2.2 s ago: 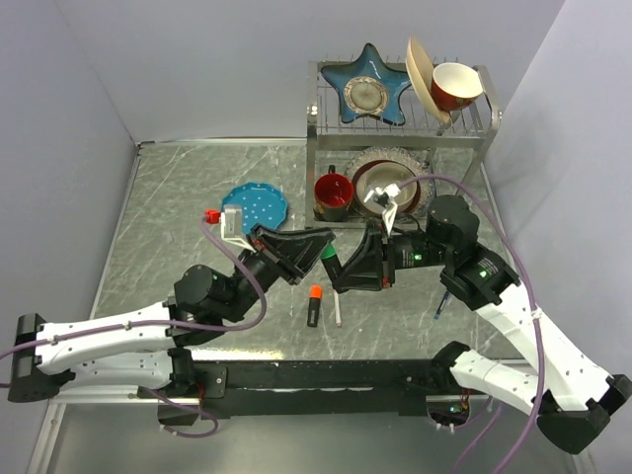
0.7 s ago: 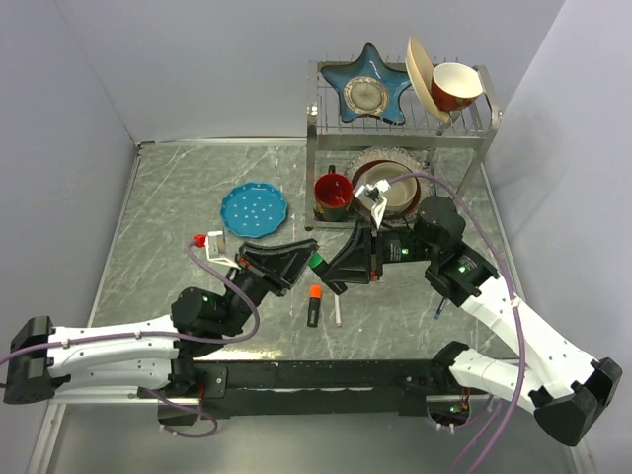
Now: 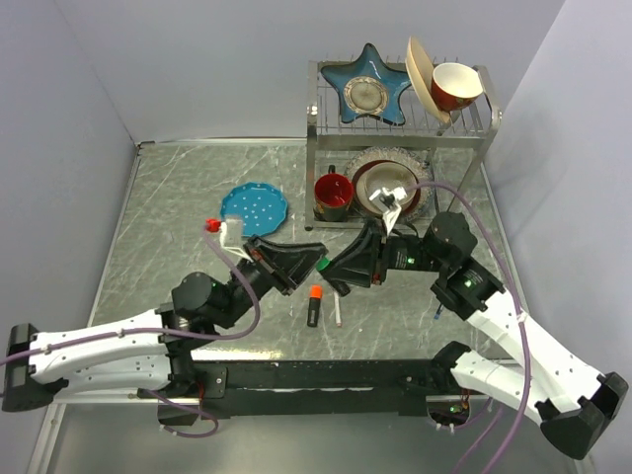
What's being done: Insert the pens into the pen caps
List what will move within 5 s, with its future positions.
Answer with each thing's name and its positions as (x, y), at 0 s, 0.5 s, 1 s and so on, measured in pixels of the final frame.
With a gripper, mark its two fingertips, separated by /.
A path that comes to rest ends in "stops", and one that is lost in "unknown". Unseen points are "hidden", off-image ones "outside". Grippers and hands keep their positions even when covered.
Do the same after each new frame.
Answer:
black highlighter with green cap: (334, 276) (292, 296) (286, 304) (294, 308) stops
thin blue pen: (443, 301) (443, 301) (443, 301) (443, 301) (443, 301) (443, 301) (443, 301) (438, 298) (418, 288) (373, 280) (350, 268)
robot's left gripper: (326, 250)/(328, 251) (297, 269)/(300, 270) (292, 282)/(294, 282) (288, 284)/(301, 285) (271, 243)/(299, 247) (261, 252)/(290, 257) (258, 253)/(286, 260) (255, 253)/(283, 262) (254, 251)/(281, 262) (271, 259)/(291, 268) (311, 272)/(321, 279)
robot's right gripper: (324, 269)/(325, 264) (351, 268)/(365, 255) (357, 271)/(374, 259) (365, 267)/(387, 264) (396, 257)/(424, 265) (430, 263)/(454, 274) (440, 282)/(457, 295) (439, 282)/(446, 288) (426, 276)/(428, 277) (376, 263)/(377, 264) (352, 250)/(353, 250)

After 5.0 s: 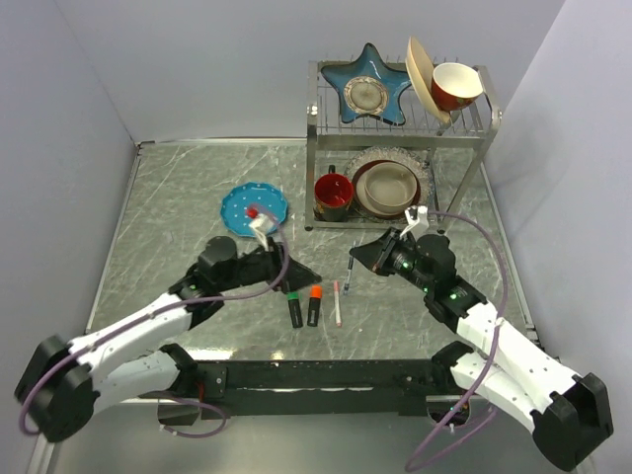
thin blue pen: (350, 269) (353, 263) (354, 261) (354, 260) (354, 260) (360, 261) (368, 265) (377, 267) (381, 266) stops
robot's left gripper: (310, 272)/(320, 278) (347, 276)/(354, 282) (355, 282)/(355, 282) (357, 279)/(357, 279) (357, 280)/(357, 280) (329, 260)/(351, 268) (206, 231)/(235, 213) (158, 237)/(185, 219) (162, 229)/(164, 228) (158, 227)/(158, 227) (167, 229)/(167, 229)
robot's right gripper: (352, 250)/(353, 250) (355, 244)/(355, 244) (356, 243)/(358, 243) (354, 258)/(356, 257) (349, 262)/(350, 262) (355, 262)/(355, 262) (366, 265)/(366, 265) (375, 267)/(375, 267) (379, 265)/(379, 265) stops

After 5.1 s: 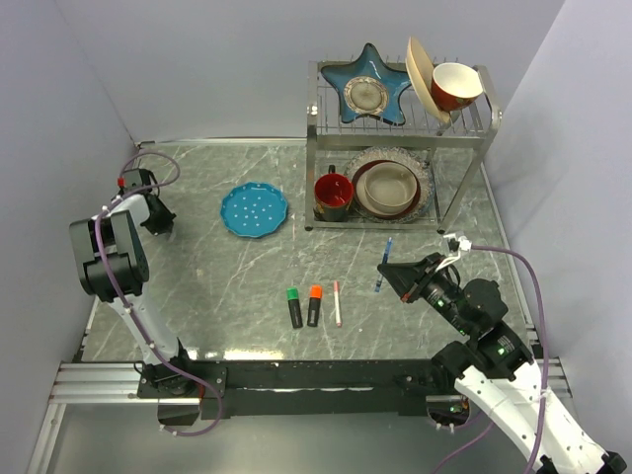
thin blue pen: (383, 264) (386, 266) (389, 265) (389, 264) (390, 263) (390, 262) (388, 262) (365, 273) (335, 288) (300, 304) (291, 301)
small clear pen cap: (168, 236) (188, 237) hidden hidden hidden hidden hidden hidden hidden hidden hidden
robot's left gripper: (171, 229)/(171, 229) (188, 234)/(188, 234) (160, 234)/(170, 220) (169, 232)/(170, 217) (176, 240)/(176, 228) (178, 244)/(178, 238) (181, 253)/(181, 250) (229, 251)/(230, 249) (279, 251)/(280, 250) (284, 260)/(285, 261) (283, 262)/(284, 262)
robot's right gripper: (381, 264)/(381, 264) (384, 266)/(384, 266) (386, 266)/(386, 266) (387, 264)/(387, 264) (387, 262)/(387, 262) (386, 262)/(386, 262) (386, 262)/(386, 262) (375, 271)/(375, 271) (330, 295)/(330, 295) (296, 305)/(296, 305) (288, 301)/(288, 301)

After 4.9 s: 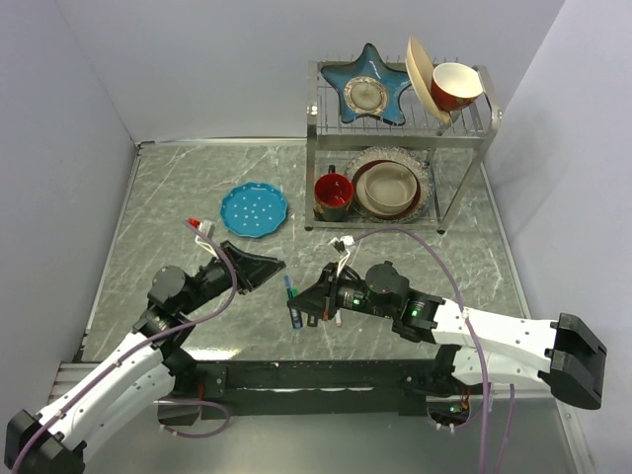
thin blue pen: (291, 301) (289, 301) (288, 301) (287, 303) (283, 300) (279, 296) (278, 294) (280, 291) (282, 288) (286, 294) (287, 299)
robot's left gripper: (283, 261)/(283, 262) (283, 262)/(284, 263) (280, 270)/(281, 271) (280, 278)/(281, 279) (280, 279)/(283, 284) (282, 279)/(282, 280) (279, 275)/(279, 276) (279, 272)/(282, 277) (277, 259)/(283, 268) (275, 249)/(282, 257) (278, 256)/(278, 256)
robot's right gripper: (289, 301)/(289, 301) (286, 301)/(286, 301) (284, 299)/(284, 299) (286, 303)/(286, 303) (279, 293)/(279, 293) (276, 295)/(277, 294) (276, 308)/(281, 302) (275, 305)/(275, 305) (279, 306)/(279, 306) (283, 311)/(284, 310) (285, 314)/(286, 313)

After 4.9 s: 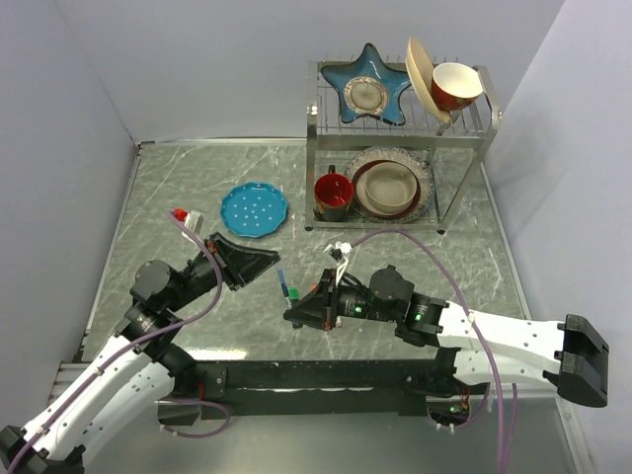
thin blue pen: (287, 299) (285, 296) (282, 279) (286, 279) (289, 278) (297, 291) (286, 302) (266, 308) stops
small clear pen cap: (279, 272) (273, 272) (267, 257) (274, 255) (279, 254) (292, 267) (286, 280) (264, 289) (265, 291) stops
robot's left gripper: (278, 254)/(278, 255) (270, 261)/(270, 261) (263, 250)/(264, 250) (273, 250)/(273, 250) (279, 247)/(279, 247) (286, 240)/(286, 240) (285, 265)/(286, 265) (263, 277)/(263, 277) (252, 281)/(272, 276) (249, 247)/(274, 253) (243, 252)/(266, 266)
robot's right gripper: (285, 313)/(285, 313) (287, 312)/(287, 311) (288, 293)/(289, 292) (291, 293)/(292, 292) (287, 294)/(288, 293) (293, 287)/(294, 286) (323, 286)/(331, 277) (340, 286)/(355, 272) (342, 284)/(359, 273) (355, 266)/(378, 261) (364, 256)/(388, 254)

